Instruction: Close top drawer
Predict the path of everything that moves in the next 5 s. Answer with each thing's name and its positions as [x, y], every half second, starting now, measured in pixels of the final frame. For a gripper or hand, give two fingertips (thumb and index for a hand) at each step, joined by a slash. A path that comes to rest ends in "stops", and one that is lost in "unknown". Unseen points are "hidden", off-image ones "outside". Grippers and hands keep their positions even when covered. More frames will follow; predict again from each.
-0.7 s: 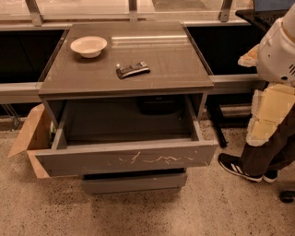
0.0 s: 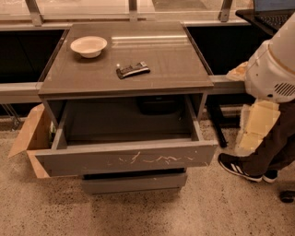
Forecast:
scratched gray drawer: [127, 134] [127, 134] [127, 134] [127, 134] [127, 134] [127, 134] [127, 134] [127, 134] [127, 134] [127, 131] [126, 123]
robot gripper with yellow fingers: [227, 76]/[240, 154] [220, 83]/[234, 160] [213, 90]/[229, 165] [191, 127]/[207, 177] [181, 151]/[194, 180] [178, 169]/[185, 179] [176, 174]/[180, 179] [173, 173]/[177, 178] [172, 168]/[176, 172] [172, 158]/[178, 169] [172, 142]/[184, 172]

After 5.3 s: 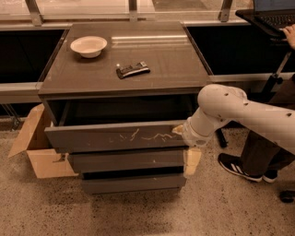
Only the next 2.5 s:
scratched gray drawer: [126, 118] [126, 116] [126, 114] stops
robot gripper with yellow fingers: [172, 131]/[188, 175] [176, 133]/[187, 162] [179, 134]/[186, 148] [181, 133]/[186, 141] [183, 127]/[189, 144] [184, 123]/[190, 146]
human hand: [288, 38]/[283, 29] [278, 38]/[273, 33] [268, 39]/[264, 36] [261, 39]/[257, 39] stops

